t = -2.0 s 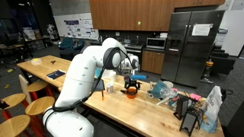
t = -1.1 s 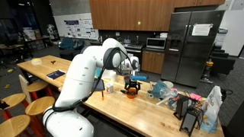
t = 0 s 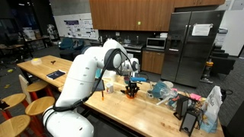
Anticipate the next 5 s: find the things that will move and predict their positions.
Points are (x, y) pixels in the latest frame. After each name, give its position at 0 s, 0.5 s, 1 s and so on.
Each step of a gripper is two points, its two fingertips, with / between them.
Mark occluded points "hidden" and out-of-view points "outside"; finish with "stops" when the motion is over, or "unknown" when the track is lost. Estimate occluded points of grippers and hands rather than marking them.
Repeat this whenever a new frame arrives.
small black spoon: (132, 94) (132, 92) (132, 87) (132, 81) (132, 80) (133, 88) (135, 91) stops
gripper: (133, 97)/(130, 97) (133, 96)/(131, 96) (136, 87)/(135, 88) (134, 82)/(133, 83) (135, 81)/(133, 81) (136, 87)/(134, 87) (138, 90)/(137, 90) (138, 90)/(137, 91) (138, 87)/(136, 88) (138, 85)/(136, 86) (137, 88)/(136, 89)

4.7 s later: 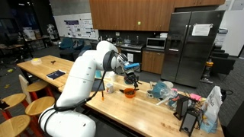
small black spoon: (134, 90) (134, 90) (134, 90) (134, 90) (133, 90) (130, 90) (129, 90) (130, 89) (129, 91) stops
gripper: (138, 87)/(136, 87) (137, 88)/(136, 88) (138, 88)/(136, 89) (137, 90)/(136, 91) (136, 89)/(135, 89) (133, 90)/(132, 91) (132, 90)/(131, 91) (132, 90)/(131, 90) (133, 91)/(131, 91) (133, 95)/(131, 95) (134, 95)/(132, 95)

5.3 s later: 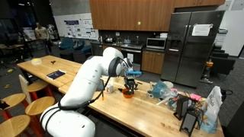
small black spoon: (130, 92) (130, 92) (130, 92) (130, 92) (130, 91) (127, 90) (127, 90) (126, 90) (127, 92) (136, 93) (139, 88)
gripper: (133, 94)/(132, 94) (133, 94)/(131, 94) (133, 94)/(132, 94) (134, 94)/(133, 94) (133, 93)/(132, 93) (130, 92)/(128, 92) (129, 92)/(128, 92) (128, 92)/(127, 92) (129, 96)/(127, 96) (139, 95)/(137, 95) (142, 88)/(141, 89)

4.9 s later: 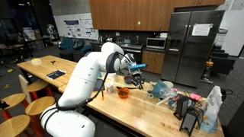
small black spoon: (139, 89) (136, 87) (133, 86) (133, 83) (134, 82) (134, 82) (133, 83) (132, 82) (132, 81) stops
gripper: (143, 89)/(141, 89) (138, 87)/(137, 88) (136, 86)/(135, 87) (136, 83)/(135, 84) (137, 83)/(136, 83) (136, 82)/(135, 82) (136, 84)/(135, 84) (135, 84)/(134, 85) (134, 82)/(133, 83) (135, 82)/(134, 82) (135, 80)/(134, 81)

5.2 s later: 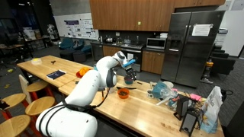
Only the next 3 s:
small black spoon: (133, 80) (135, 78) (134, 80) (134, 81) (134, 83) (135, 86) (136, 88)
gripper: (136, 80)/(135, 81) (138, 77)/(137, 78) (137, 79)/(136, 80) (137, 80)/(136, 81) (138, 79)/(133, 82) (135, 80)/(128, 83) (128, 78)/(120, 79)

